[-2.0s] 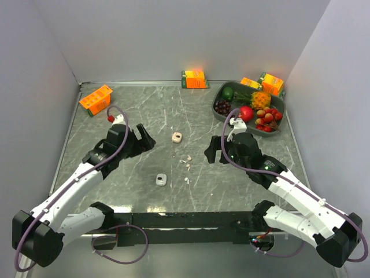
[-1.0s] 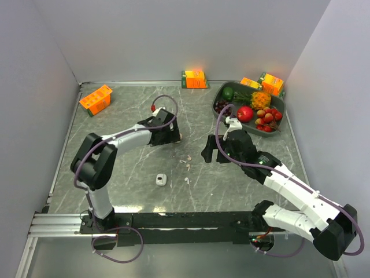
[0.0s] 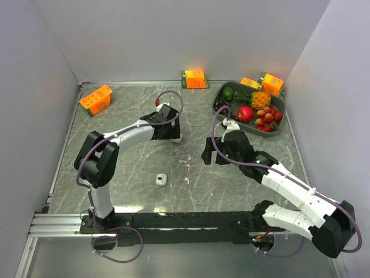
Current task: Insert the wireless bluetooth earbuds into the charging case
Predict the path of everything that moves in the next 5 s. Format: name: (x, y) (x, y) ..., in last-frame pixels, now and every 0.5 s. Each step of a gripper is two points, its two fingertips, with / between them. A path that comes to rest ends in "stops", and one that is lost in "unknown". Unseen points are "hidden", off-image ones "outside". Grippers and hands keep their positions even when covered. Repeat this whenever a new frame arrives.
white charging case: (161, 180) (161, 180) (161, 180) (161, 180) (162, 180) (158, 165) (158, 157) (158, 157) (158, 157) (158, 157) hidden
robot's left gripper: (157, 137)/(175, 136) (146, 157)/(166, 155) (148, 181)/(167, 178) (154, 181)/(168, 177) (157, 180)/(167, 176) (152, 167)/(157, 159) (154, 161)/(159, 152) (146, 166)/(158, 152) (150, 162)/(168, 166) (150, 155)/(166, 162) (150, 155)/(165, 163)

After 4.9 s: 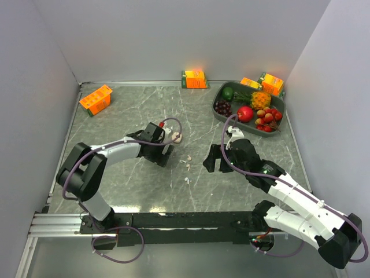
white charging case: hidden (158, 157) (158, 156) hidden hidden (174, 158) (177, 165) stops
robot's left gripper: (150, 156)/(165, 164) (154, 155)/(163, 160) (154, 155)/(164, 158) (150, 156)/(165, 159) (155, 158)/(162, 160) (167, 154)/(175, 158) (177, 164)/(183, 173) (177, 163)/(183, 173) (175, 163)/(182, 173) (172, 163)/(180, 172) (170, 162)/(178, 171)
robot's right gripper: (204, 163)/(221, 161) (204, 163)/(221, 161) (204, 163)/(221, 162) (203, 163)/(220, 162) (203, 163)/(221, 162) (196, 154)/(213, 150) (184, 168)/(199, 161) (179, 170)/(193, 163) (178, 168)/(192, 163) (179, 165)/(193, 160) (179, 162)/(193, 157)

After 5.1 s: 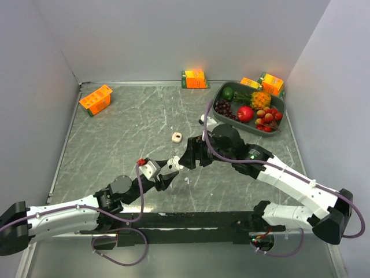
white charging case: (175, 164) (174, 164) (174, 163) (175, 163) (181, 160) (188, 161) (191, 168) (191, 169) (191, 164) (191, 165) (187, 173)
robot's left gripper: (170, 162)/(178, 171) (170, 161)/(178, 170) (170, 161)/(178, 170) (170, 160)/(177, 170) (165, 158)/(179, 176) (173, 160)/(183, 179) (179, 169)/(187, 190) (159, 159)/(176, 160) (154, 158)/(169, 166) (172, 164)/(181, 183) (177, 166)/(182, 187)
robot's right gripper: (179, 161)/(192, 157) (174, 161)/(182, 158) (175, 161)/(181, 159) (179, 160)/(179, 160) (185, 155)/(185, 155) (194, 155)/(194, 154) (193, 164)/(193, 162) (194, 163)/(194, 161) (194, 159)/(195, 157) (194, 159)/(194, 158) (189, 167)/(189, 165)

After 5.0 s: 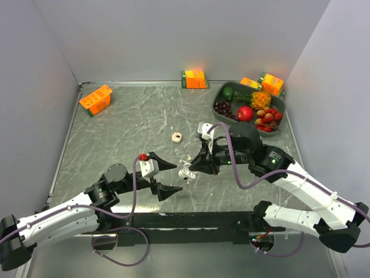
white charging case: (187, 173) (184, 171) (183, 171) (181, 171) (177, 169) (177, 168) (177, 168) (176, 169) (175, 171) (171, 168) (167, 175)
robot's left gripper: (177, 166)/(182, 187) (181, 163)/(180, 184) (182, 167)/(178, 186) (182, 168)/(179, 184) (181, 167)/(179, 185) (181, 168)/(179, 183) (181, 169)/(180, 181) (181, 173)/(181, 178) (180, 173)/(179, 179) (176, 168)/(177, 175) (171, 175)/(172, 182)
robot's right gripper: (189, 167)/(189, 165) (186, 166)/(187, 164) (183, 167)/(183, 166) (181, 167)/(181, 166) (179, 164)/(179, 162) (178, 164)/(179, 162) (178, 163)/(179, 162) (177, 165)/(177, 163) (176, 166)/(177, 164) (179, 165)/(183, 153) (192, 160)/(200, 157)

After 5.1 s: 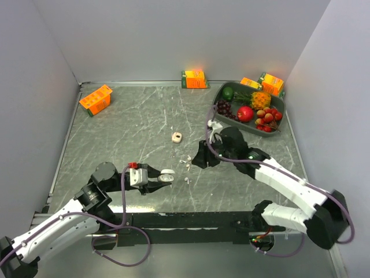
white earbud: (183, 161) hidden hidden hidden hidden hidden (182, 163) (190, 158) (191, 152) (192, 148) (194, 148)
beige earbud: (188, 167) (188, 167) (188, 167) (188, 167) (188, 167) (188, 167) (188, 167) (197, 166) stops
robot's right gripper: (192, 162)/(200, 159) (183, 164)/(191, 159) (179, 162)/(186, 157) (177, 161)/(182, 157) (178, 162)/(182, 159) (179, 160)/(180, 160) (179, 160)/(180, 160) (191, 152)/(192, 152) (189, 143)/(190, 144) (193, 144)/(194, 144) (194, 143)/(198, 146)

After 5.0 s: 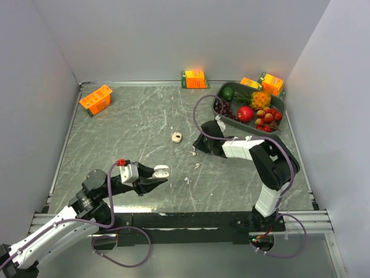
white charging case: (161, 171) (160, 171) (160, 171) (160, 171) (160, 171) (160, 171) (160, 171) (162, 168) (169, 157) (171, 151) (169, 152)
robot's left gripper: (166, 172)/(167, 178) (165, 172)/(167, 178) (165, 172)/(167, 178) (165, 172)/(167, 178) (165, 172)/(167, 179) (165, 172)/(167, 179) (165, 172)/(167, 179) (166, 171)/(168, 177) (174, 158)/(176, 163) (176, 151)/(179, 156) (175, 152)/(177, 158)
robot's right gripper: (194, 144)/(198, 146) (193, 137)/(201, 140) (191, 147)/(199, 147) (191, 150)/(200, 149) (189, 148)/(197, 147) (190, 147)/(194, 147) (191, 147)/(194, 147) (194, 129)/(197, 129) (200, 125)/(202, 124) (191, 136)/(193, 134) (180, 146)/(182, 144)

